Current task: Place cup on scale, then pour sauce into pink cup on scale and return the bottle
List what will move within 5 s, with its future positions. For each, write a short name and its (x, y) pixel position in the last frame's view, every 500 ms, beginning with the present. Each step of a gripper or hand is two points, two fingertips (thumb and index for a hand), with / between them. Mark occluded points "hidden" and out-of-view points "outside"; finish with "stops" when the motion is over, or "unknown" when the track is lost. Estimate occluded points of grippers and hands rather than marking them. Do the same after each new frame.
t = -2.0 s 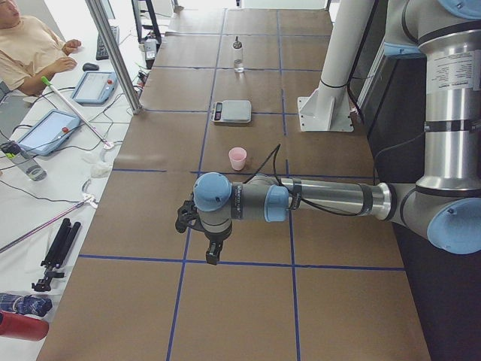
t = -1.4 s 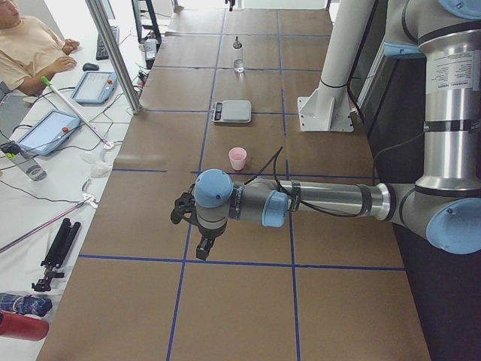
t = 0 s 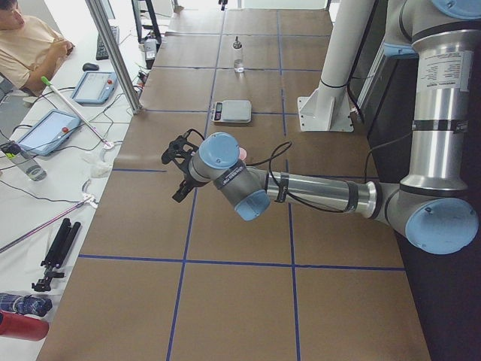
pink cup: (238, 159) hidden hidden (238, 159) (238, 159) (237, 155) (234, 137) (230, 110) (224, 99) (227, 99) (233, 100)
robot's left gripper: (180, 194)/(196, 174) (216, 174)/(222, 152) (237, 167)/(236, 154) (240, 161)/(239, 153) (239, 165)/(238, 158) (239, 160)/(239, 160) (238, 146)/(238, 146) (232, 112)/(232, 112) (224, 100)/(224, 100) (230, 100)/(230, 99) (234, 101)/(234, 101)

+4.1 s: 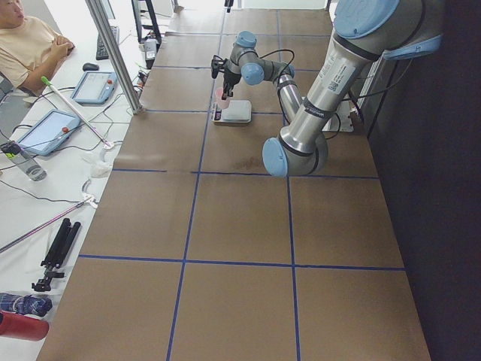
pink cup: (222, 98) (228, 99) (233, 100) stops
hand on the left: (59, 38)/(68, 43) (59, 38)/(68, 43) (59, 38)/(68, 43) (59, 38)/(68, 43) (59, 38)/(69, 43) (59, 38)/(69, 44) (60, 39)/(70, 44) (62, 42)/(71, 46) (64, 44)/(72, 47) stops
robot's left gripper: (224, 99)/(224, 99) (231, 100)/(231, 100) (234, 101)/(234, 101) (235, 102)/(235, 101) (235, 104)/(235, 104) (233, 104)/(234, 98) (226, 105)/(230, 92) (204, 136)/(214, 124) (174, 189)/(191, 175) (157, 253)/(179, 235) (162, 263)/(184, 243)
robot's right gripper: (228, 12)/(226, 6) (228, 12)/(226, 6) (228, 12)/(226, 6) (228, 12)/(226, 6) (228, 12)/(226, 6) (228, 12)/(225, 6) (227, 11)/(224, 5) (228, 12)/(227, 9) (237, 19)/(238, 17) (245, 35)/(247, 31) (249, 50)/(251, 43)

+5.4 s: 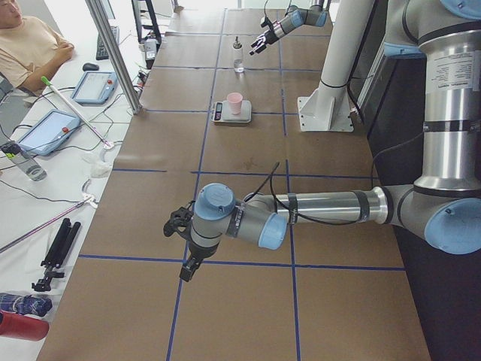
robot's left gripper: (188, 276)/(205, 252) (220, 280)/(230, 253) (215, 288)/(223, 260) (214, 286)/(222, 258) stops
robot's right gripper: (251, 54)/(252, 46) (251, 54)/(252, 46) (249, 57)/(250, 49) (246, 62)/(247, 54) (245, 61)/(246, 53) (242, 59)/(244, 50) (238, 61)/(240, 53) (236, 61)/(238, 52) (235, 61)/(237, 52) (233, 57)/(235, 50) (232, 54)/(233, 46)

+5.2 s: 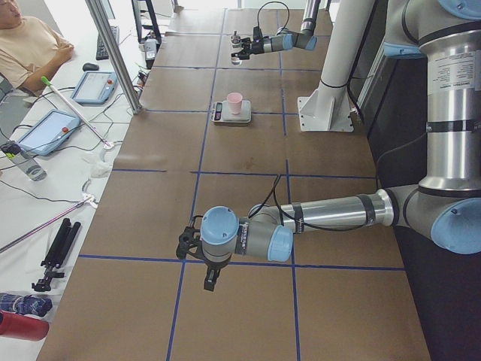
clear glass sauce bottle: (236, 50) (236, 57) (236, 64) (236, 71) (234, 71) stops
hand on the right: (68, 45)/(73, 49) (69, 42)/(74, 45) (70, 39)/(76, 41) (71, 35)/(77, 38) (71, 39)/(77, 44) stops
robot's right gripper: (232, 55)/(233, 47) (232, 58)/(232, 49) (234, 67)/(232, 55) (232, 78)/(230, 66) (231, 79)/(229, 67) (231, 77)/(228, 67) (230, 75)/(228, 66) stops

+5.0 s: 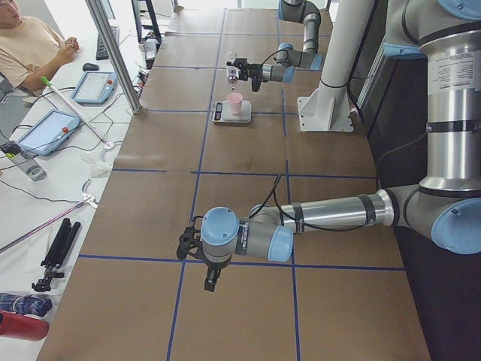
clear glass sauce bottle: (232, 69) (233, 71) (233, 72) (233, 72) (235, 70) (236, 68) (239, 60) (241, 53) stops
robot's right gripper: (229, 72)/(228, 65) (229, 72)/(228, 65) (229, 73)/(228, 64) (229, 74)/(228, 64) (230, 77)/(229, 65) (233, 77)/(230, 65) (235, 69)/(233, 60) (238, 57)/(236, 50) stops

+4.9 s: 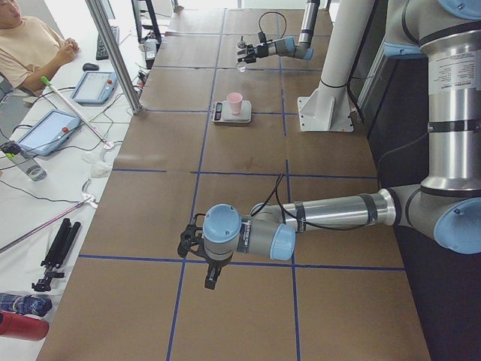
hand on the left: (70, 45)/(75, 50) (70, 45)/(75, 50) (70, 45)/(75, 50) (70, 45)/(76, 50) (70, 45)/(76, 49) (71, 44)/(77, 47) (71, 44)/(76, 47) (70, 44)/(76, 48) (69, 42)/(76, 47) (64, 39)/(72, 43) (62, 38)/(71, 41)
hand on the right: (72, 44)/(78, 50) (72, 44)/(78, 50) (72, 44)/(78, 50) (72, 44)/(78, 50) (72, 43)/(77, 48) (71, 41)/(76, 45) (70, 41)/(76, 45) (70, 41)/(75, 46) (68, 43)/(73, 47) (58, 40)/(54, 41) (53, 38)/(44, 38)
robot's right gripper: (238, 60)/(237, 53) (238, 60)/(237, 54) (240, 61)/(238, 53) (240, 62)/(238, 53) (240, 60)/(238, 51) (240, 54)/(239, 45) (241, 47)/(241, 38) (242, 39)/(241, 31) (242, 31)/(241, 23) (248, 39)/(245, 30) (260, 54)/(255, 40)

